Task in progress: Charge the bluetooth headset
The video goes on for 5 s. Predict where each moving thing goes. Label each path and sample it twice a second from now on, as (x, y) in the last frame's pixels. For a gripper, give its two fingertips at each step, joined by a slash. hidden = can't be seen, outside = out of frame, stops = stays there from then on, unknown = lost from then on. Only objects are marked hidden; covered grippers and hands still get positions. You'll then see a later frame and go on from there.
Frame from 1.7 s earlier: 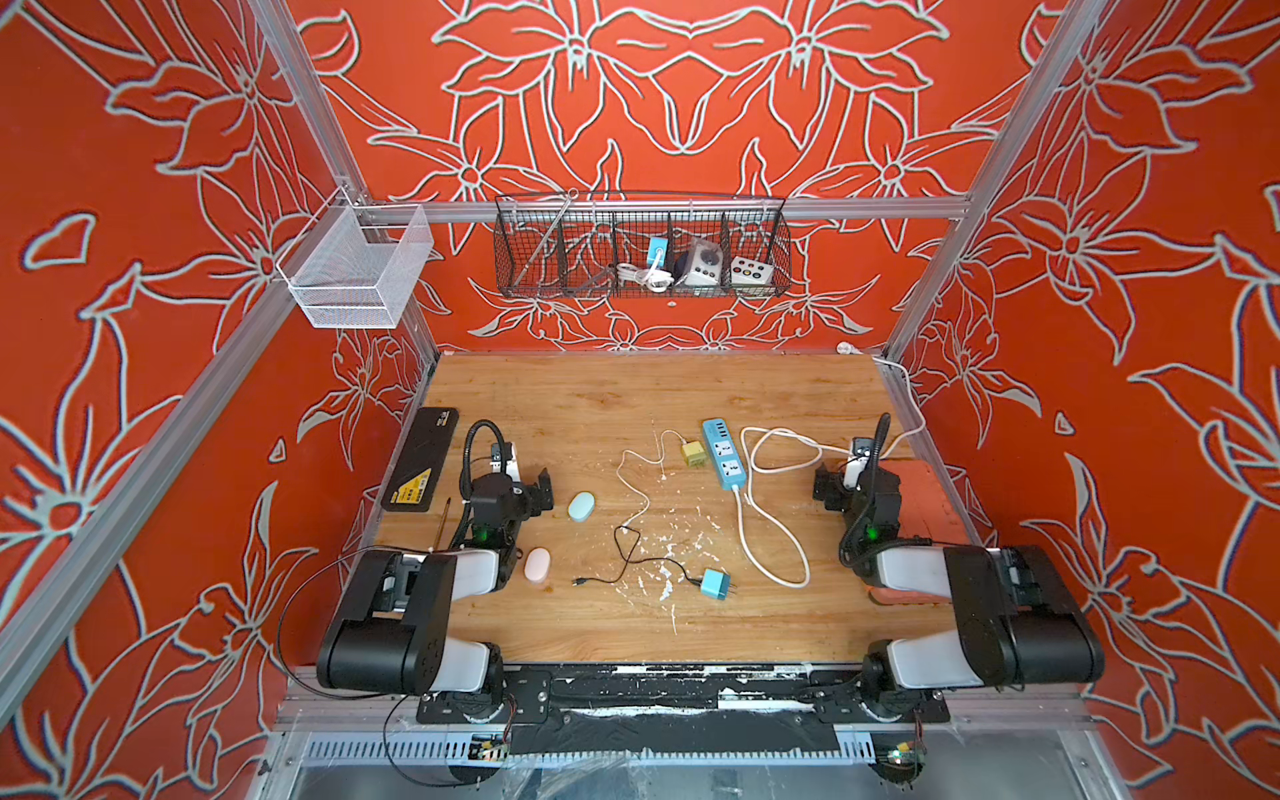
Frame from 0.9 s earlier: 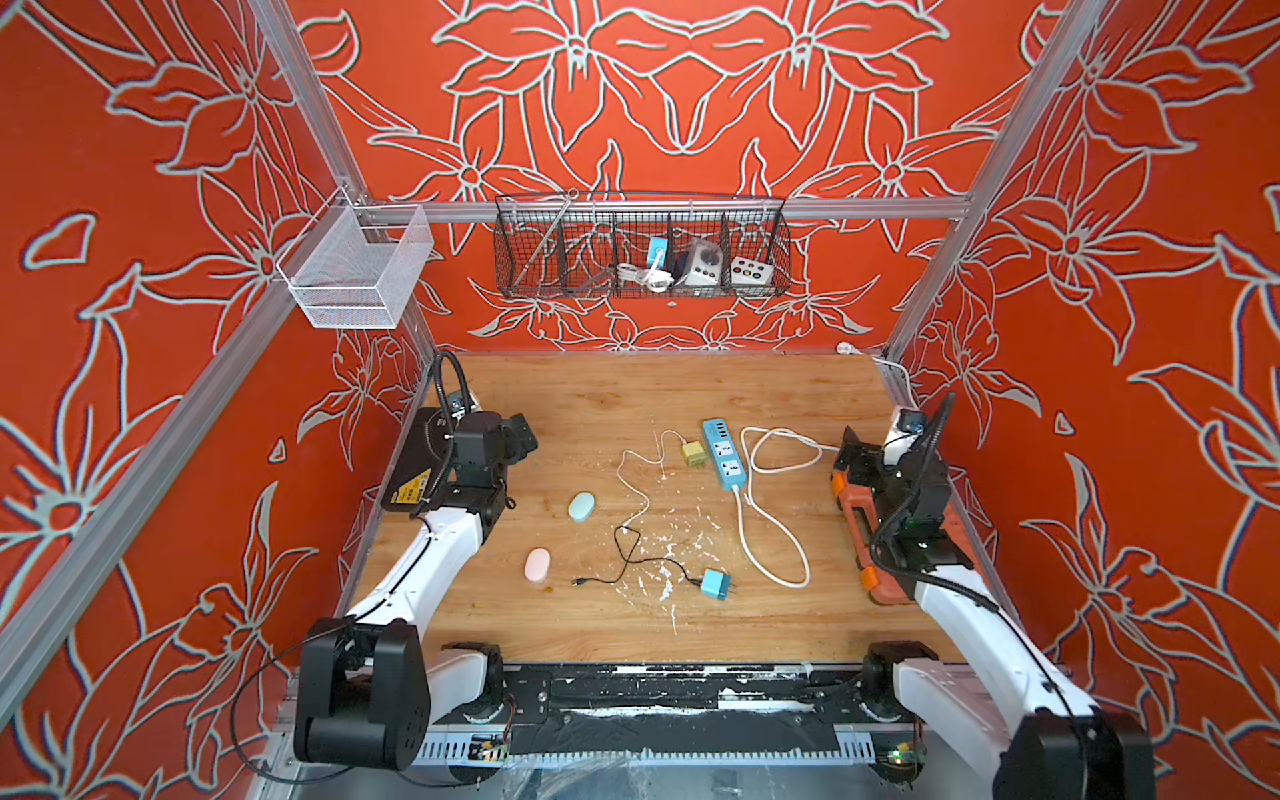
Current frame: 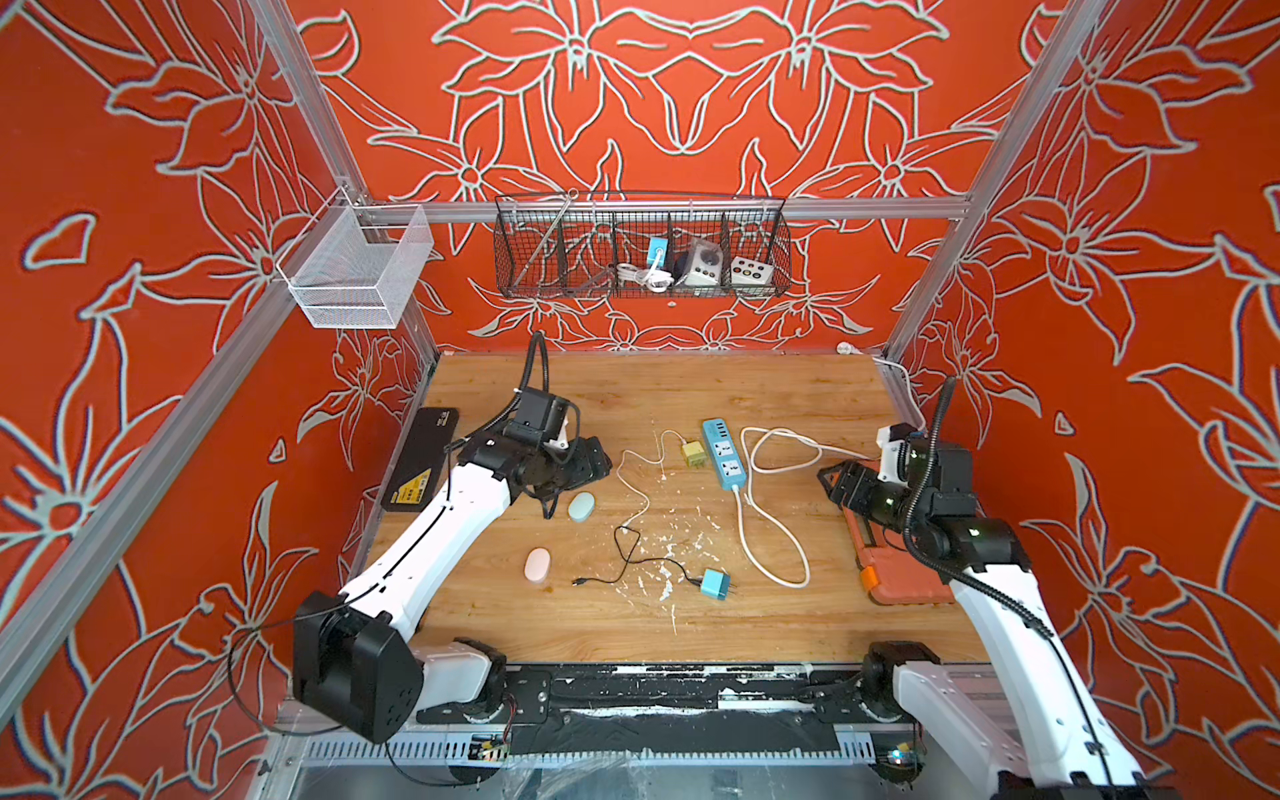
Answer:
robot's left gripper: (572, 481)/(610, 464) (623, 468)/(662, 455) (660, 457)/(694, 447) (669, 451)/(703, 441) (672, 459)/(705, 450) (671, 464)/(699, 457) (667, 464)/(695, 459) (663, 461)/(689, 456) (664, 462)/(690, 457) (666, 468)/(686, 464) (661, 467)/(679, 467)
robot's right gripper: (820, 473)/(851, 489) (791, 505)/(825, 513) (784, 509)/(817, 512) (786, 517)/(819, 520) (785, 524)/(818, 528) (786, 526)/(818, 531) (783, 526)/(815, 533) stops

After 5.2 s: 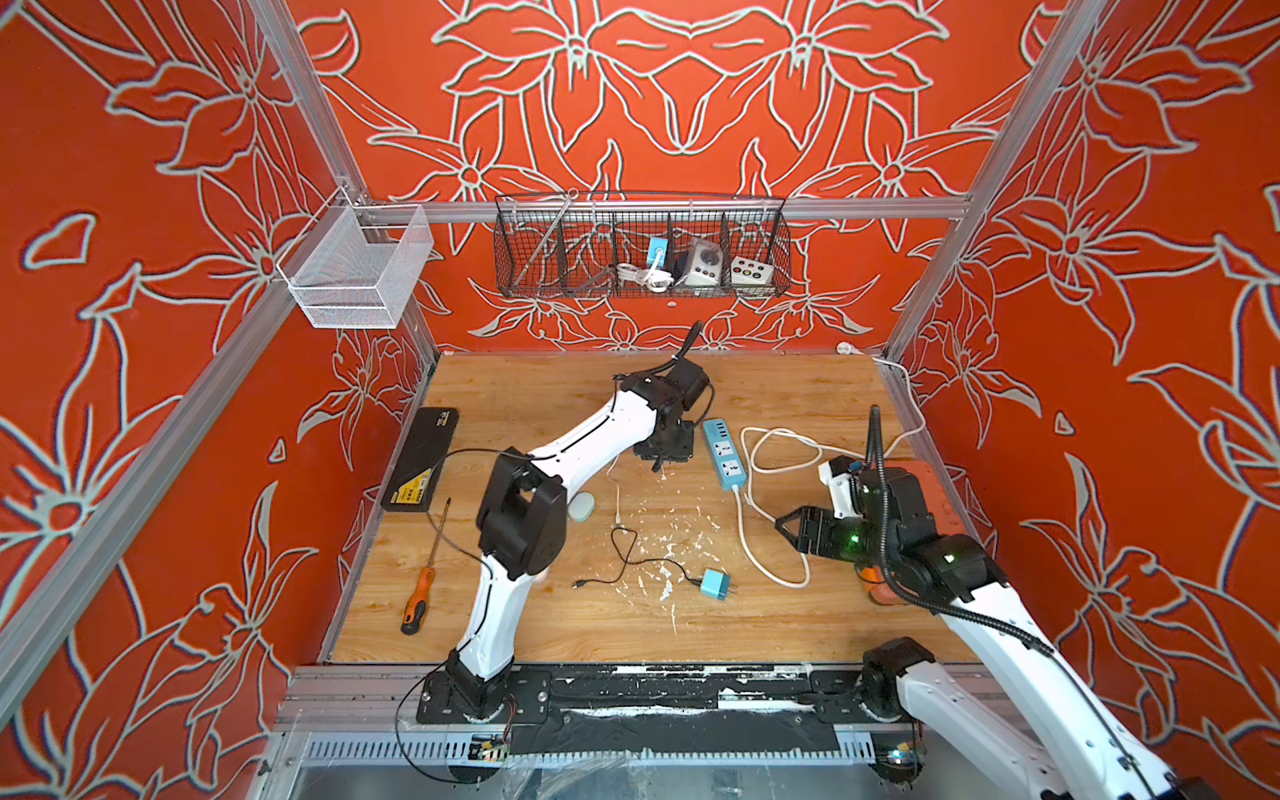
yellow charger plug: hidden hidden (680, 504) (680, 506) (680, 509) (680, 510) (681, 509) (698, 480) (706, 466) stops
white charging cable: (628, 474) (648, 460) (664, 464) (676, 466) (682, 469) (684, 470) (688, 470) (706, 452) (714, 448) (728, 432) (717, 420)
robot's left gripper: (660, 453)/(679, 454) (647, 486)/(666, 489) (668, 507)/(685, 520) (673, 505)/(690, 520) (676, 509)/(692, 526) (679, 511)/(694, 527) (675, 504)/(698, 529) (644, 494)/(684, 523) (638, 495)/(680, 515) (682, 468)/(716, 491) (708, 479)/(708, 479)
robot's right gripper: (777, 523)/(805, 530) (763, 505)/(785, 509) (738, 496)/(754, 499) (699, 505)/(718, 507) (685, 508)/(703, 509) (681, 513)/(694, 514) (681, 511)/(689, 511) (698, 478)/(706, 478) (707, 465)/(714, 466) (708, 457)/(713, 458) (715, 453)/(719, 455)

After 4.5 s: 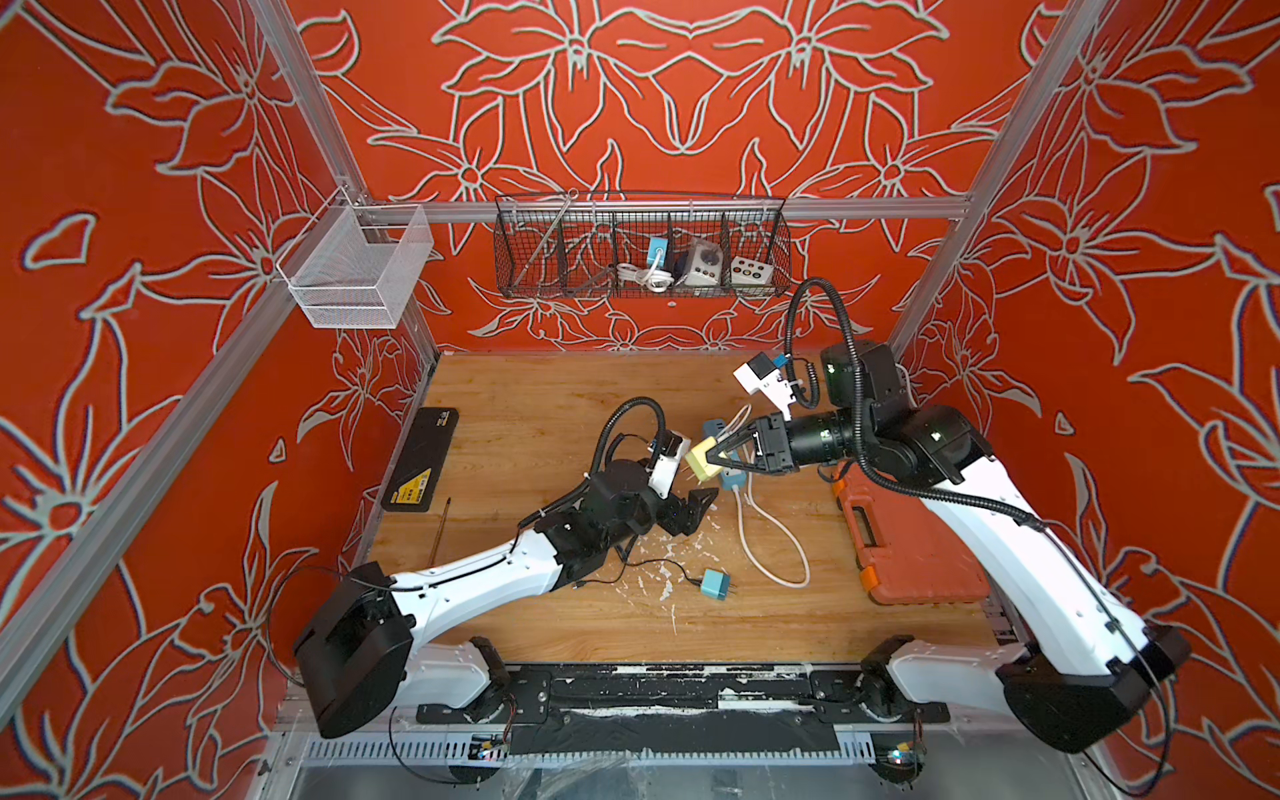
yellow charger plug: (706, 460) (711, 463) (723, 475) (740, 478) hidden hidden hidden hidden hidden hidden hidden
white charging cable: (728, 432) (717, 420) (686, 403) (679, 398) (665, 399) stops
robot's left gripper: (682, 468)/(716, 491) (708, 479)/(708, 479) (639, 430)/(639, 430) (615, 425)/(616, 425) (607, 429)/(607, 430) stops
robot's right gripper: (708, 457)/(713, 458) (715, 453)/(719, 455) (723, 479)/(731, 480) (741, 465)/(754, 463) (731, 442)/(744, 440) (723, 434)/(735, 432) (719, 436)/(731, 435) (717, 440)/(730, 438) stops

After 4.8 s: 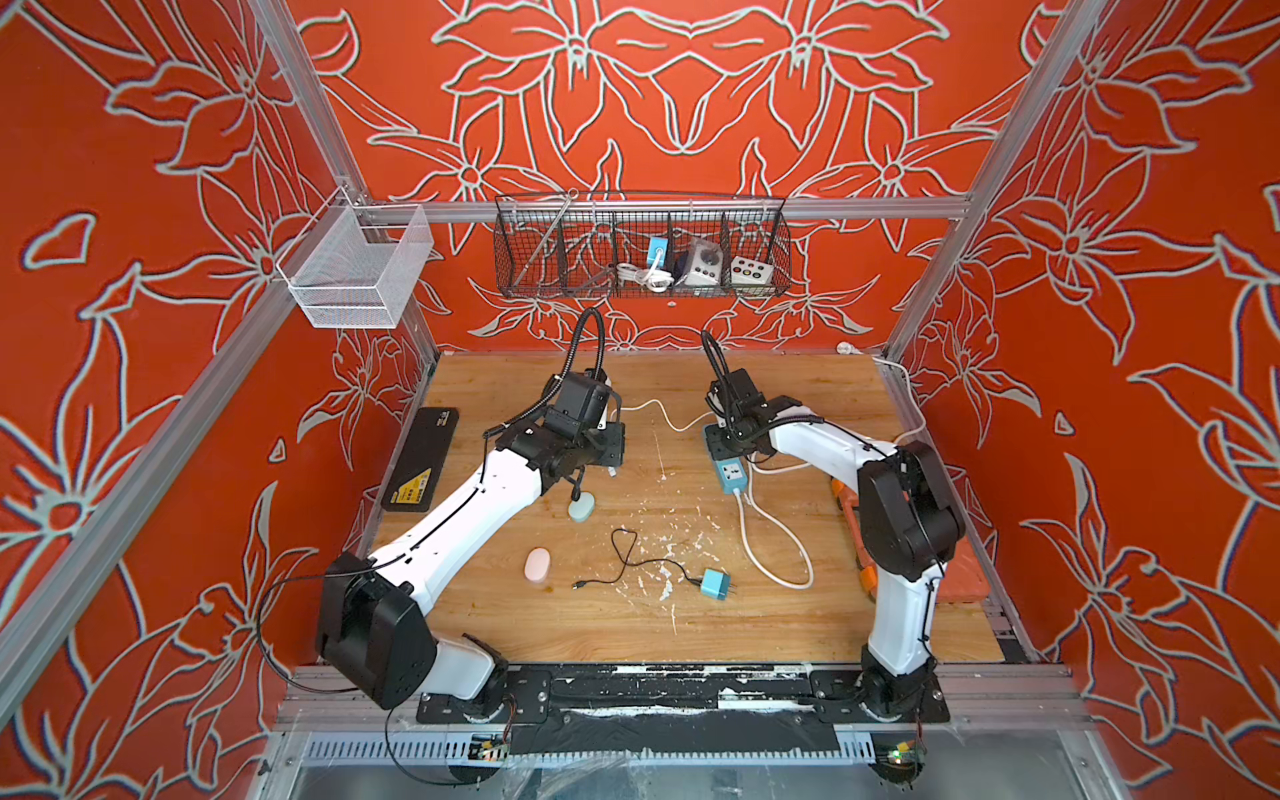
white charging cable: (658, 406) (658, 406) (658, 406) (658, 406) (658, 407) (661, 413) (667, 417) (672, 432) (673, 452) stops
robot's left gripper: (610, 438)/(611, 438) (610, 438)/(611, 438) (611, 439)/(612, 439) (611, 440)/(612, 440) (613, 441)/(614, 441) (617, 447)/(617, 447) (623, 451)/(624, 451) (656, 478)/(656, 479) (667, 495)/(668, 495) stops
robot's right gripper: (715, 448)/(726, 445) (715, 448)/(727, 446) (715, 448)/(727, 446) (716, 449)/(728, 447) (717, 447)/(729, 445) (722, 457)/(742, 454) (741, 459)/(761, 456) (729, 470)/(742, 464) (701, 467)/(711, 469) (673, 465)/(679, 468) (669, 462)/(670, 462)

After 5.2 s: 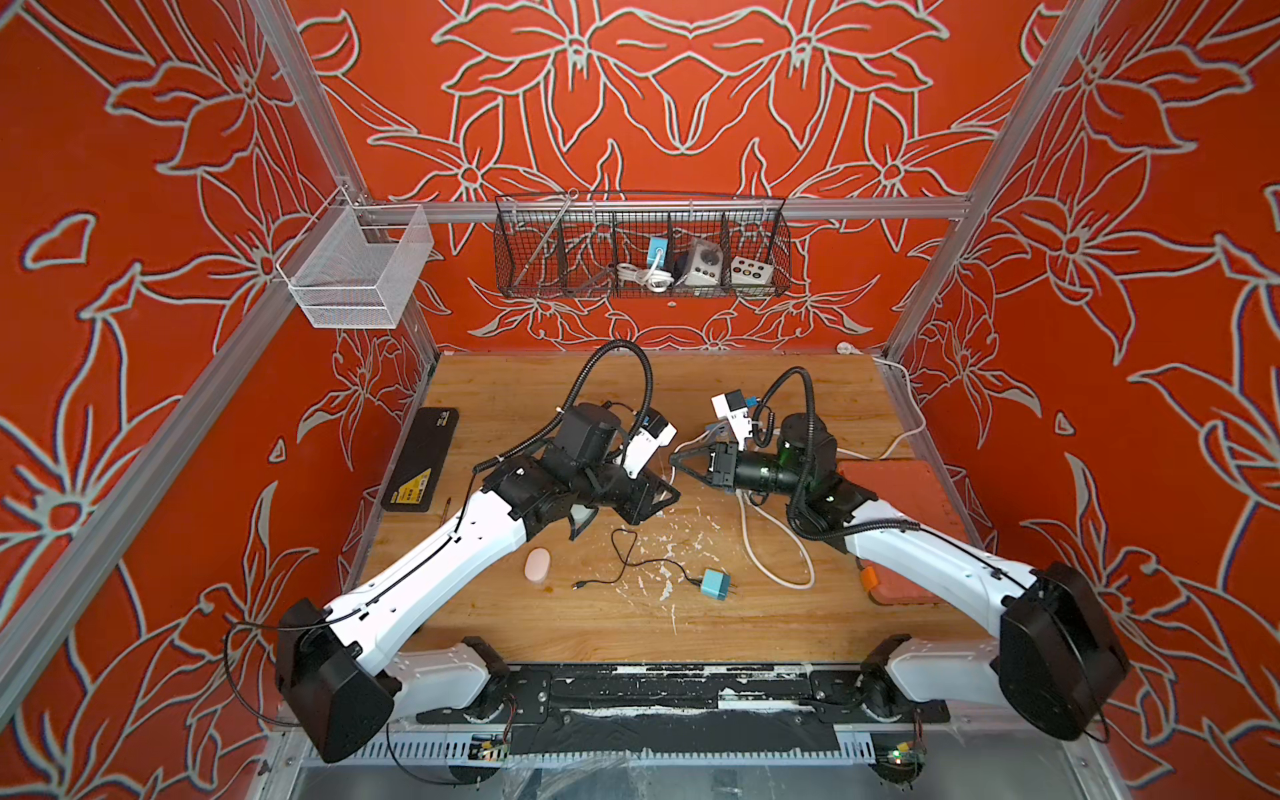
white charging cable: (676, 454) (685, 454) (686, 450) (685, 450) (678, 450) (671, 450) (676, 474) (680, 486) stops
robot's left gripper: (668, 488)/(679, 497) (636, 497)/(665, 514) (647, 484)/(678, 502) (668, 485)/(676, 489) (659, 495)/(659, 496) (656, 522)/(657, 523) (662, 553)/(662, 553) (666, 560)/(667, 560) stops
robot's right gripper: (670, 460)/(670, 460) (683, 445)/(683, 445) (685, 436)/(685, 437) (688, 427)/(688, 428) (694, 436)/(694, 436) (710, 468)/(718, 469) (711, 515)/(717, 496) (696, 539)/(695, 499) (676, 547)/(673, 507) (677, 554)/(674, 523) (666, 561)/(663, 537)

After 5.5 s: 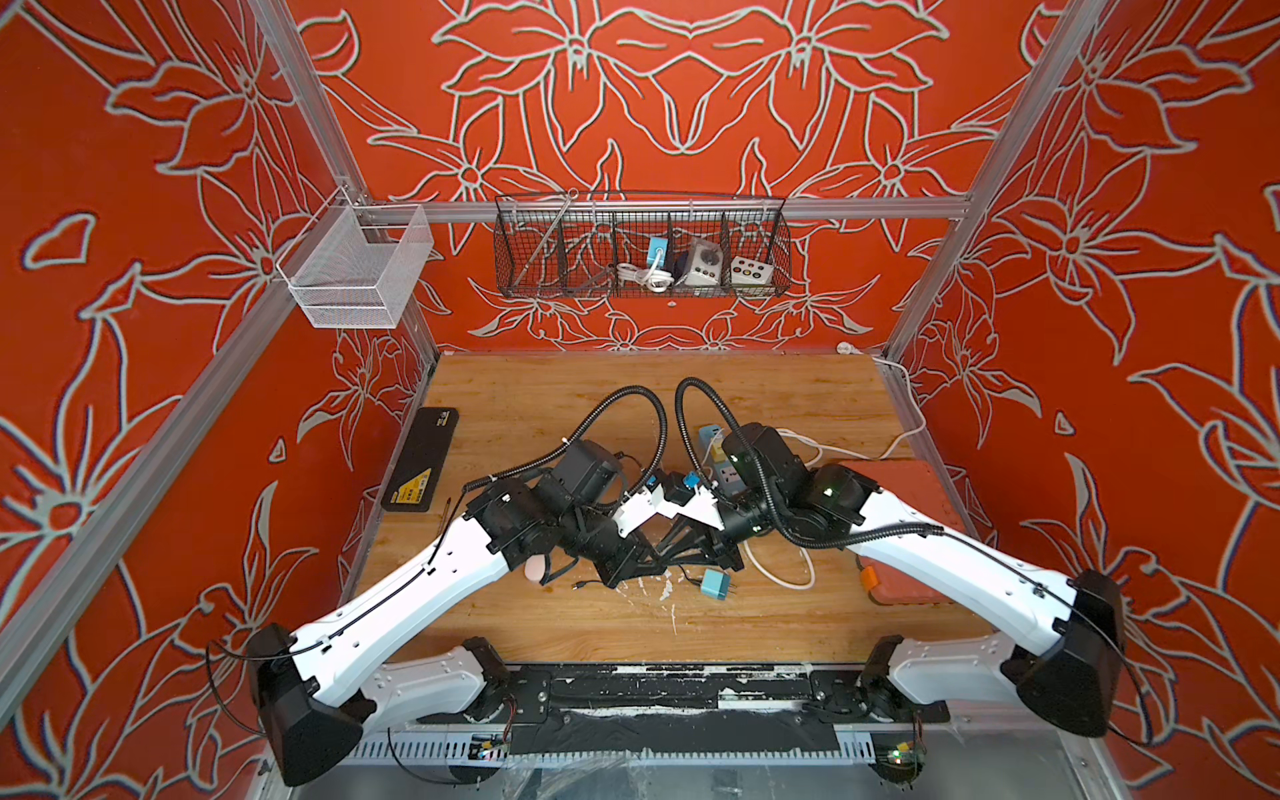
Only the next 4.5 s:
white charging cable: (682, 494) (682, 494) (682, 494) (692, 476) (700, 454) stops
robot's left gripper: (663, 568)/(663, 569) (663, 569)/(664, 569) (662, 569)/(663, 570) (637, 532)/(657, 558) (576, 485)/(612, 489) (551, 499)/(588, 483) (562, 517)/(592, 488) (569, 525)/(594, 493) stops
robot's right gripper: (661, 563)/(659, 553) (666, 566)/(664, 553) (665, 560)/(665, 556) (676, 525)/(676, 522) (685, 486)/(686, 484) stops

